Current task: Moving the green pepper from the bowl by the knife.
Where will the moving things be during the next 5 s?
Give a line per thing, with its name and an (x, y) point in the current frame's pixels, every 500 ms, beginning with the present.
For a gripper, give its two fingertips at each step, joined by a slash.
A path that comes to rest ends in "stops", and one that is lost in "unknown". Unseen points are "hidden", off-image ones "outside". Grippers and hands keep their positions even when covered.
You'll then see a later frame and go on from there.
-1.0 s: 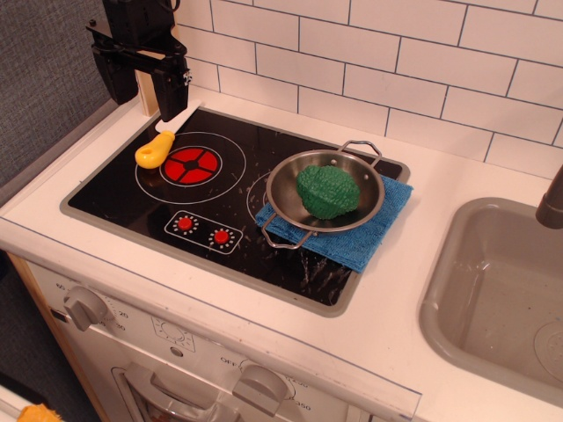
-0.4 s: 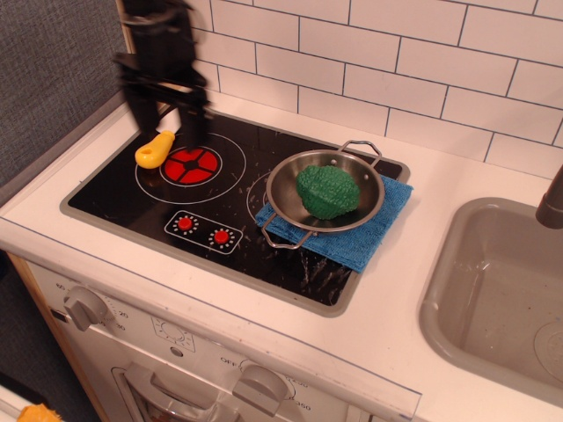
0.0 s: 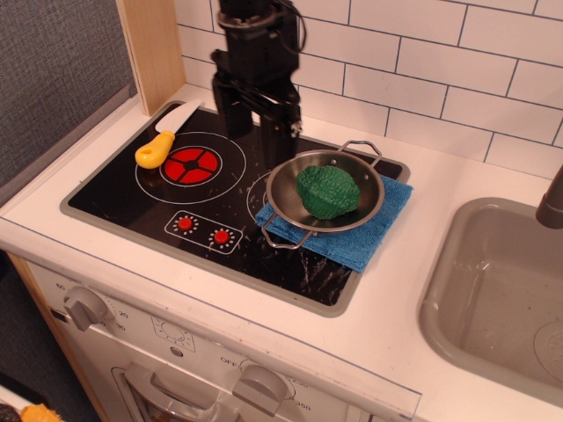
green toy broccoli: (327, 192) (327, 192) (327, 192) (314, 169) (325, 196) (320, 201) (321, 202) (323, 201) (324, 201) (332, 201) (337, 201)
black robot gripper: (236, 135)/(280, 166) (280, 168)/(322, 202) (299, 178)/(336, 212) (289, 160)/(324, 182) (236, 55)/(257, 62) (215, 80)/(230, 83) (230, 98)/(253, 111) (254, 114)/(289, 141) (272, 144)/(311, 173) (285, 167)/(318, 194) (290, 183)/(313, 200)

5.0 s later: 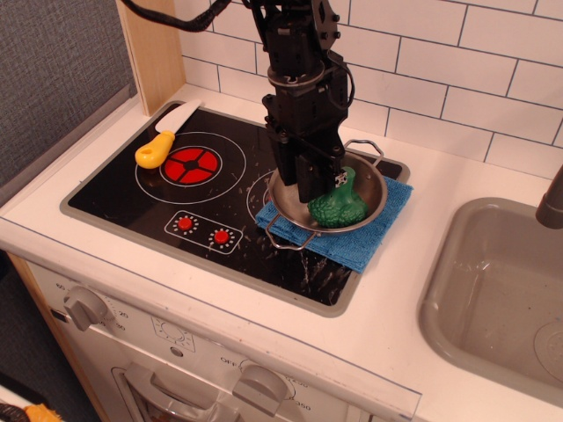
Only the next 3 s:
green toy broccoli: (337, 201) (336, 201) (336, 200) (335, 200) (325, 176) (278, 105) (213, 99)
black robot gripper: (290, 183)/(313, 200) (307, 170)/(340, 198) (333, 158)/(370, 196) (340, 174)/(362, 192) (331, 149)/(349, 164) (277, 75)/(296, 87) (208, 73)/(227, 82)

